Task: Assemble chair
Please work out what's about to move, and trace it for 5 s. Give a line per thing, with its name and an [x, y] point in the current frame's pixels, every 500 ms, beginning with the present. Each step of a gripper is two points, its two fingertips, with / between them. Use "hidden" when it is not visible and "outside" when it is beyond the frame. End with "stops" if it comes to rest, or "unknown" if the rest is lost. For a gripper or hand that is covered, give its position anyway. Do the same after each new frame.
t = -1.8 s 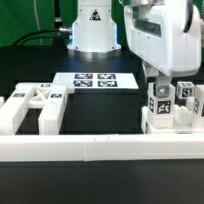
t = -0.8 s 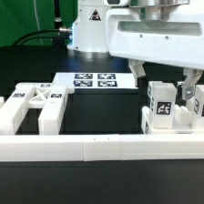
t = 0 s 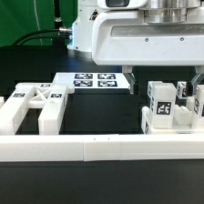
gripper: [140, 94]/[185, 94] [149, 95]/[175, 94] [153, 94]/[173, 95] [156, 94]/[172, 97] [162, 94]/[173, 99] [156, 92]/[178, 101] [146, 93]/[187, 99] [141, 96]/[187, 97] [142, 98]/[185, 96] [152, 97]/[171, 96] [152, 97]/[172, 97]

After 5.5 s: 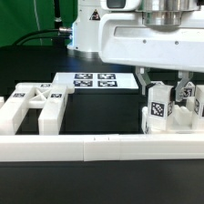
gripper: [154, 96]/[172, 99] [157, 96]/[170, 100] [154, 94]/[173, 102] [142, 94]/[182, 101] [137, 96]/[183, 99] [138, 98]/[182, 97] [140, 100]/[178, 96] [150, 99]/[169, 97] [151, 98]/[170, 98] [152, 97]/[172, 99] [157, 96]/[173, 100]

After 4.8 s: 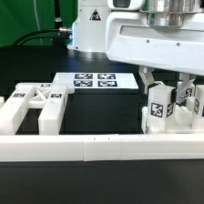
white chair leg: [161, 108] [162, 108] [162, 108] [162, 108] [162, 108] [162, 108] [163, 108] [160, 109] [157, 108] stops
gripper: [156, 96]/[174, 100] [158, 96]/[173, 101] [143, 90]/[184, 97] [135, 92]/[181, 94] [140, 97]/[183, 94] [143, 99]/[180, 94] [154, 98]/[171, 96] [149, 97]/[169, 97] [147, 95]/[167, 97] [135, 86]/[179, 89] [134, 81]/[178, 84]

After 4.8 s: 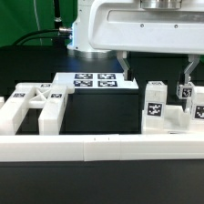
white chair leg: [155, 107] [155, 107] [155, 107] [155, 107] [155, 107] [155, 107] [156, 106] [158, 98] [155, 76] [149, 80] [140, 93]
white chair leg: [200, 109] [200, 109] [200, 109] [200, 109] [200, 109] [200, 109] [201, 109] [202, 102] [200, 79] [194, 80] [183, 91]
white chair seat: [175, 123] [175, 123] [175, 123] [175, 123] [175, 123] [175, 123] [175, 123] [174, 116] [170, 96] [163, 91] [154, 90]
gripper: [134, 81]/[178, 83] [127, 88]/[169, 90] [124, 91]/[166, 93] [122, 103]/[163, 105] [123, 121]/[162, 124] [123, 125]/[161, 128] [139, 126]/[146, 127] [143, 118]/[145, 118] [134, 93]/[137, 93] [132, 92]/[134, 92] [124, 88]/[126, 88]

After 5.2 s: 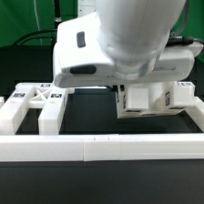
white chair leg: [135, 98] [130, 106] [119, 103] stops
white chair leg: [177, 96] [169, 103] [145, 115] stops
white chair seat: [150, 89] [142, 85] [149, 87] stops
gripper: [116, 89]/[118, 89] [113, 84]/[115, 84] [102, 88]/[123, 87] [85, 86]/[122, 82] [80, 80]/[118, 76] [53, 83]/[93, 78] [39, 88]/[81, 85] [41, 102]/[80, 100] [36, 106]/[75, 105] [31, 114]/[69, 113] [34, 119]/[71, 118]

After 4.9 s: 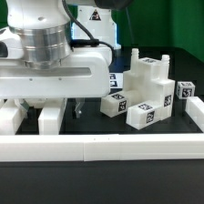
white chair backrest: [37, 107] [37, 107] [40, 101] [46, 77] [51, 52] [83, 36] [127, 33] [141, 36] [152, 40] [155, 41] [158, 42]
gripper: [33, 118]/[70, 117] [39, 119]/[67, 119] [47, 114]/[64, 114] [55, 58]/[73, 57] [60, 57]/[79, 56] [76, 46]/[90, 47] [129, 39]/[144, 41] [131, 42]/[145, 45] [144, 48]/[158, 51] [152, 49]/[166, 53] [153, 50]/[167, 53]

